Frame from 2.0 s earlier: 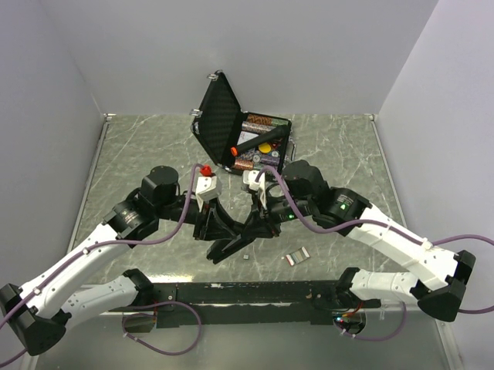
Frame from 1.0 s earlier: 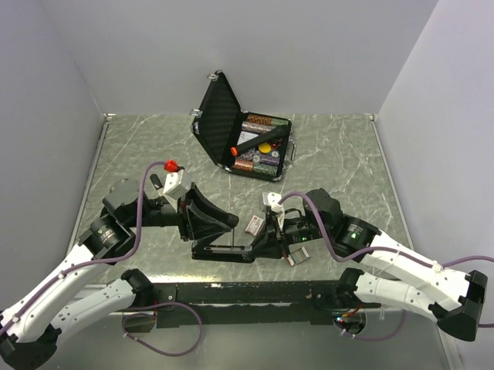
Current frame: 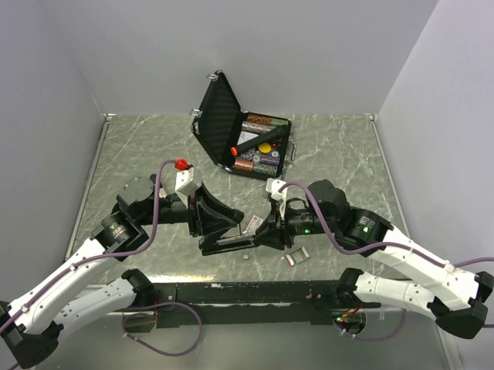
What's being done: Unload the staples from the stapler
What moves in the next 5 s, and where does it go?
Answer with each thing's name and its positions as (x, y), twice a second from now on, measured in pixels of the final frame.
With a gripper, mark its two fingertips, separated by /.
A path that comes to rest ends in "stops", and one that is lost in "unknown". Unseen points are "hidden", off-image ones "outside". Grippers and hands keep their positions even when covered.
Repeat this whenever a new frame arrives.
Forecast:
black stapler: (226, 235) (227, 227) (229, 221) (230, 219) (227, 217) (222, 214) (214, 218) (209, 223) (210, 221) (207, 209) (203, 200)
robot's left gripper: (236, 214)/(237, 221) (235, 205)/(237, 212) (236, 199)/(239, 205) (236, 195)/(239, 200) (228, 189)/(233, 192) (220, 185)/(225, 187) (211, 180)/(216, 181) (207, 180)/(213, 180) (210, 176)/(217, 176) (201, 164)/(207, 164) (191, 167)/(197, 167)
robot's right gripper: (253, 241)/(254, 234) (256, 224)/(258, 218) (245, 205)/(245, 205) (240, 202)/(240, 202) (238, 210)/(238, 210) (231, 218)/(231, 218) (217, 233)/(217, 233) (210, 240)/(210, 240) (210, 245)/(210, 245) (218, 235)/(218, 235) (239, 216)/(239, 216)

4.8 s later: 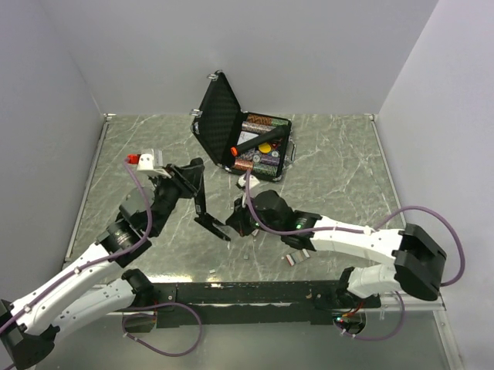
black stapler: (205, 202) (201, 199) (198, 197) (199, 197) (206, 196) (209, 198) (200, 195) (191, 195) stops
robot's left gripper: (195, 165)/(202, 165) (188, 167)/(195, 167) (187, 167)/(194, 167) (187, 168)/(193, 167) (199, 174)/(206, 174) (204, 175)/(211, 175) (197, 176)/(204, 175) (180, 180)/(186, 178) (179, 181)/(190, 177) (179, 174)/(195, 168) (185, 174)/(201, 168)
robot's right gripper: (226, 222)/(226, 222) (240, 220)/(240, 220) (225, 233)/(225, 233) (216, 221)/(216, 221) (220, 203)/(220, 203) (231, 198)/(231, 198) (248, 205)/(248, 205) (252, 214)/(252, 214) (250, 219)/(253, 217) (246, 229)/(255, 222) (238, 255)/(246, 243)

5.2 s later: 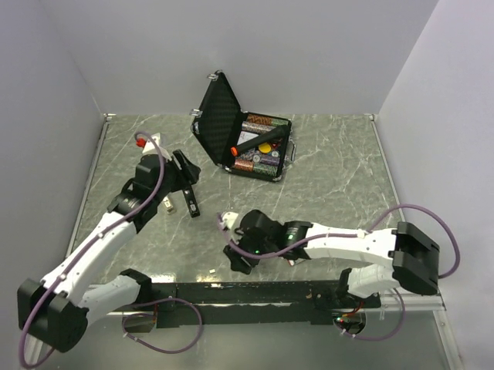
robot's left gripper: (182, 174)/(199, 169) (186, 184)/(202, 181) (182, 189)/(200, 188) (182, 195)/(200, 195) stops
robot's right gripper: (232, 268)/(238, 254) (219, 277)/(219, 257) (215, 278)/(210, 258) (209, 281)/(203, 263) (208, 278)/(203, 261) (211, 278)/(206, 261) (211, 277)/(207, 263) (210, 271)/(209, 268) (218, 265)/(218, 263) (239, 239)/(240, 236) (271, 234)/(272, 232)

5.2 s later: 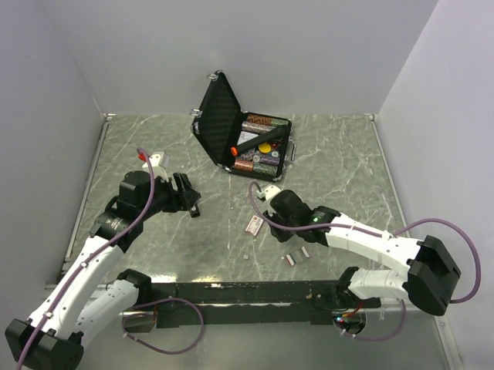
robot's right gripper: (273, 233)/(275, 231) (289, 236)/(291, 235) (297, 244)/(299, 244) (299, 248)/(301, 248) (298, 249)/(300, 249) (297, 250)/(299, 250) (296, 250)/(300, 250) (295, 251)/(302, 250) (269, 241)/(278, 237) (245, 260)/(249, 248) (245, 264)/(247, 252)

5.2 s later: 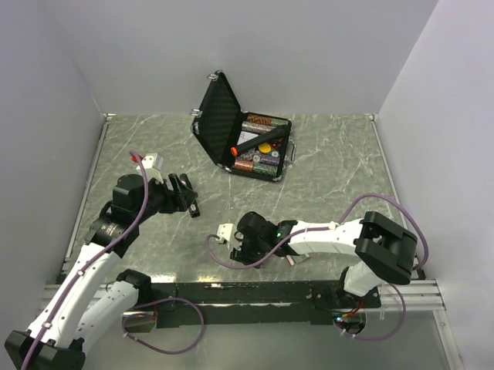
robot's right gripper: (244, 264)/(246, 251) (243, 260)/(245, 252) (245, 255)/(246, 253) (256, 245)/(258, 243) (284, 245)/(286, 244) (294, 249)/(296, 249) (296, 252)/(298, 252) (297, 254)/(299, 254) (296, 254)/(298, 254) stops

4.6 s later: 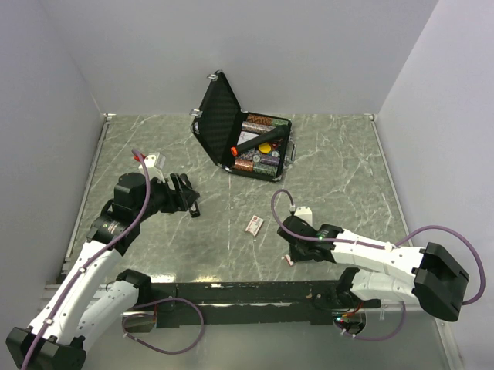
small silver staple strip: hidden hidden (295, 257) (295, 257) (295, 257) (295, 257) (293, 255) (290, 252) stops
robot's left gripper: (181, 194)/(198, 194) (183, 195)/(200, 195) (205, 204)/(220, 205) (221, 203)/(232, 202) (229, 200)/(237, 199) (232, 199)/(240, 199) (235, 200)/(242, 199) (236, 201)/(243, 200) (243, 205)/(250, 204) (243, 210)/(250, 210) (246, 213)/(253, 214)
robot's right gripper: (293, 254)/(298, 254) (291, 250)/(301, 249) (297, 235)/(310, 235) (305, 242)/(310, 242) (303, 247)/(308, 247) (304, 249)/(309, 249) (303, 250)/(307, 251) (302, 251)/(302, 251) (301, 251)/(301, 251) stops

